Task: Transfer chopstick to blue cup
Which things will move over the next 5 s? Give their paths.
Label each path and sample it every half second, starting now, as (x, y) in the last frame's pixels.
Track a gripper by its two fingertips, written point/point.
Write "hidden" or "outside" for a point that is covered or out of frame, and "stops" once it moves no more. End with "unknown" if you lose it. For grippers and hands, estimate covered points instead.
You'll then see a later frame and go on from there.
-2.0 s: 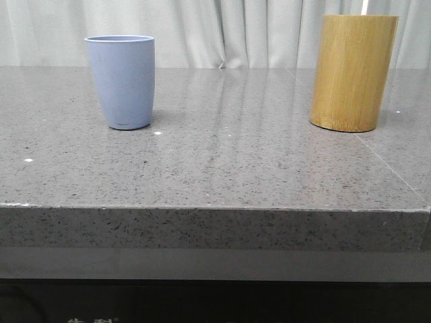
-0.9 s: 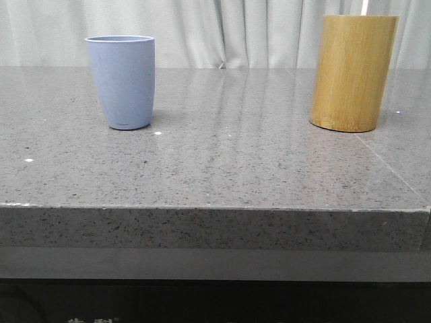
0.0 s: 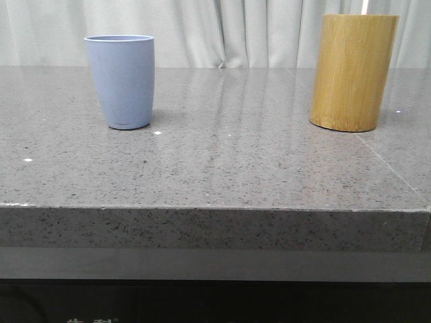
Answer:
blue cup: (123, 81) (123, 81) (123, 81) (123, 81) (123, 81) (123, 81) (125, 79) (151, 67) (236, 40) (259, 62) (261, 79)
black gripper: outside outside outside outside outside (31, 21)/(95, 21) (76, 62)/(119, 61) (116, 49)/(128, 49) (202, 22)/(214, 22) (227, 44)/(240, 44) (223, 48)/(257, 44)

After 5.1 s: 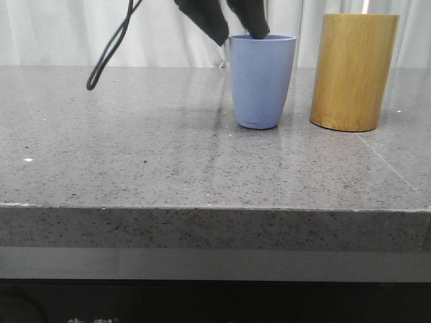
pink chopstick: (361, 37) (361, 37) (361, 37) (361, 37) (361, 37) (361, 37) (361, 37) (361, 37) (356, 11) (373, 2) hidden

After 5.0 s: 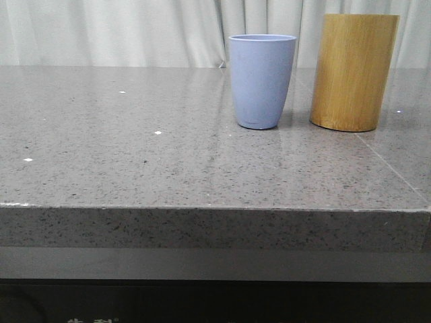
pink chopstick: hidden (267, 24) (253, 36) (245, 40) stops

